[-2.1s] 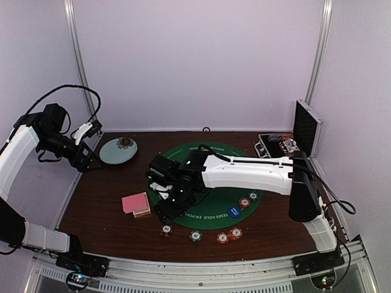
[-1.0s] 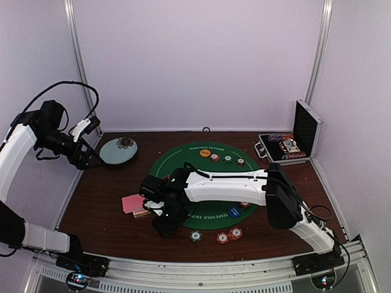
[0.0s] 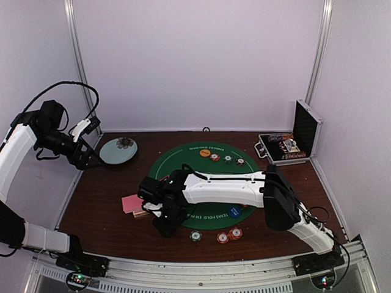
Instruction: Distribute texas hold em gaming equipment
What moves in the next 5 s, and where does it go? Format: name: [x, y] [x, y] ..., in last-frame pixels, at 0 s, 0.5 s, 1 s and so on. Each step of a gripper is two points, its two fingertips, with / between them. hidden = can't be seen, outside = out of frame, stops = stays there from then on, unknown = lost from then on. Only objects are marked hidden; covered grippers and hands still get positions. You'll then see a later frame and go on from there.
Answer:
robot's left gripper: [94, 153]/[103, 164] [93, 153]/[103, 164] [93, 153]/[103, 164] [93, 153]/[103, 164] [97, 166]/[104, 179] [109, 184]/[113, 202] [119, 190]/[119, 210] [123, 189]/[123, 209] [123, 190]/[125, 210] [124, 192]/[126, 211] [125, 193]/[127, 213]
robot's right gripper: [164, 235]/[171, 228] [163, 226]/[170, 219] [205, 216]/[213, 210] [219, 221]/[227, 215] [219, 222]/[231, 214] [208, 206]/[229, 196] [194, 193]/[219, 188] [191, 191]/[215, 188] [191, 192]/[216, 189] stops

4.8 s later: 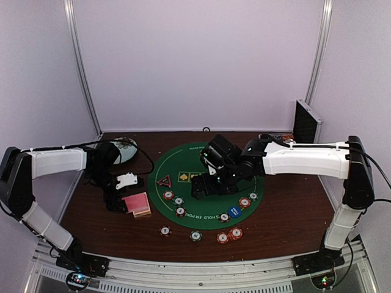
deck of red-backed cards: [135, 203] [135, 203] [135, 203] [135, 203] [135, 202] [136, 201] [136, 201] [135, 200] [138, 189] [140, 185] [141, 184]
red-backed playing card: [134, 201] [134, 201] [134, 201] [134, 201] [135, 201] [136, 200] [136, 200] [135, 198] [138, 187] [140, 183] [141, 182]
robot's left gripper: [125, 192]/[127, 212] [125, 195]/[127, 214] [127, 196]/[129, 215] [127, 198]/[130, 216] [128, 197]/[130, 215] [128, 199]/[130, 212] [128, 200]/[129, 212] [127, 200]/[128, 213] [131, 188]/[132, 202] [133, 185]/[134, 198] [135, 184]/[135, 197]
robot's right gripper: [192, 194]/[217, 191] [193, 195]/[218, 192] [193, 195]/[218, 192] [194, 195]/[218, 192] [194, 196]/[219, 192] [195, 198]/[220, 194] [193, 197]/[217, 194] [186, 195]/[208, 196] [166, 184]/[185, 194] [150, 179]/[163, 192] [144, 176]/[152, 188]

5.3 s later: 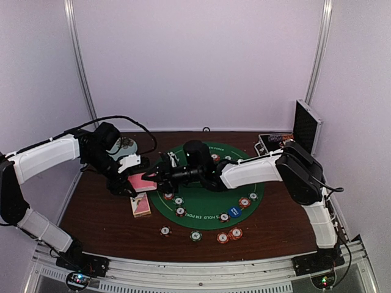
deck of red-backed cards: [142, 183] [142, 184] [140, 184] [137, 186] stops
robot's left gripper: [135, 182]/[136, 196] [138, 176]/[138, 196] [141, 181]/[138, 200] [142, 183]/[139, 199] [141, 183]/[139, 197] [142, 183]/[138, 202] [142, 185]/[139, 200] [143, 184]/[140, 199] [144, 183]/[141, 198] [140, 186]/[138, 200] [140, 185]/[139, 200]
robot's right gripper: [143, 178]/[147, 186] [143, 182]/[145, 185] [141, 181]/[142, 184] [138, 184]/[139, 187] [138, 185]/[140, 188] [138, 185]/[140, 188] [137, 183]/[139, 187] [139, 185]/[141, 187] [141, 184]/[142, 187] [141, 184]/[147, 192] [138, 184]/[145, 192]

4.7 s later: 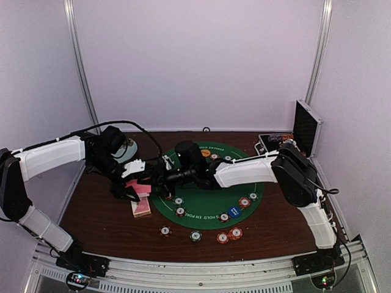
red-backed playing card: [139, 187] [140, 186] [142, 186] [146, 186] [147, 186] [152, 180] [158, 174] stops
robot's left gripper: [140, 186]/[138, 200] [139, 185]/[138, 200] [138, 185]/[137, 199] [137, 186]/[137, 200] [137, 187]/[136, 201] [135, 186]/[135, 200] [134, 185]/[134, 199] [131, 184]/[132, 198] stops
robot's right gripper: [138, 182]/[145, 191] [140, 184]/[147, 193] [145, 183]/[149, 189] [149, 184]/[153, 188] [155, 182]/[157, 184] [157, 180]/[158, 180] [165, 174]/[165, 174] [170, 159]/[170, 159] [165, 167]/[165, 167] [166, 166]/[169, 169] [168, 161]/[180, 170]

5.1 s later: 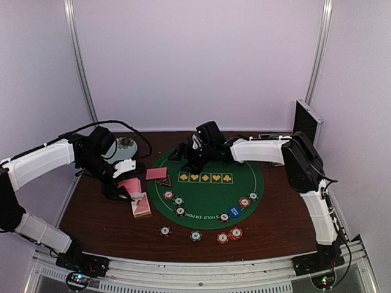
deck of red-backed cards: [129, 188] [132, 183] [134, 181] stops
red-backed playing card: [129, 186] [131, 182] [133, 179] [135, 178] [135, 178] [137, 177] [140, 177] [147, 176] [157, 174] [186, 158] [201, 151]
robot's left gripper: [131, 186]/[131, 200] [134, 181]/[135, 195] [135, 180]/[136, 194] stops
robot's right gripper: [168, 159]/[181, 169] [149, 179]/[161, 191] [143, 172]/[154, 184] [138, 174]/[148, 186] [132, 176]/[141, 188] [134, 178]/[140, 187] [141, 177]/[146, 184] [148, 176]/[151, 179] [156, 175]/[157, 176] [186, 159]/[186, 159] [211, 139]/[212, 140]

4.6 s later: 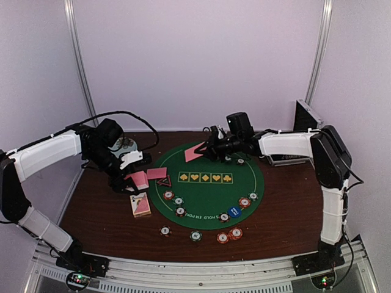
deck of red-backed cards: [136, 181] [136, 181] [136, 181] [136, 181] [136, 180] [138, 177] stops
red-backed playing card: [195, 152] [203, 151] [207, 152] [207, 155] hidden [207, 155] hidden hidden [207, 155] stops
red-backed playing card: [135, 179] [135, 179] [135, 179] [135, 179] [136, 178] [137, 175] [138, 173] [139, 172] [139, 172] [140, 173] [143, 173]
robot's left gripper: [137, 181]/[138, 193] [137, 180]/[138, 193] [136, 180]/[138, 193] [136, 180]/[137, 193] [136, 180]/[138, 193] [139, 177]/[140, 190] stops
robot's right gripper: [195, 152]/[196, 152] [212, 143]/[213, 144] [209, 144]/[215, 148] [213, 143]/[224, 149] [202, 142]/[215, 151] [162, 169]/[174, 180] [147, 170]/[157, 181] [141, 168]/[150, 180] [133, 173]/[141, 185] [136, 175]/[143, 185] [142, 174]/[147, 180]

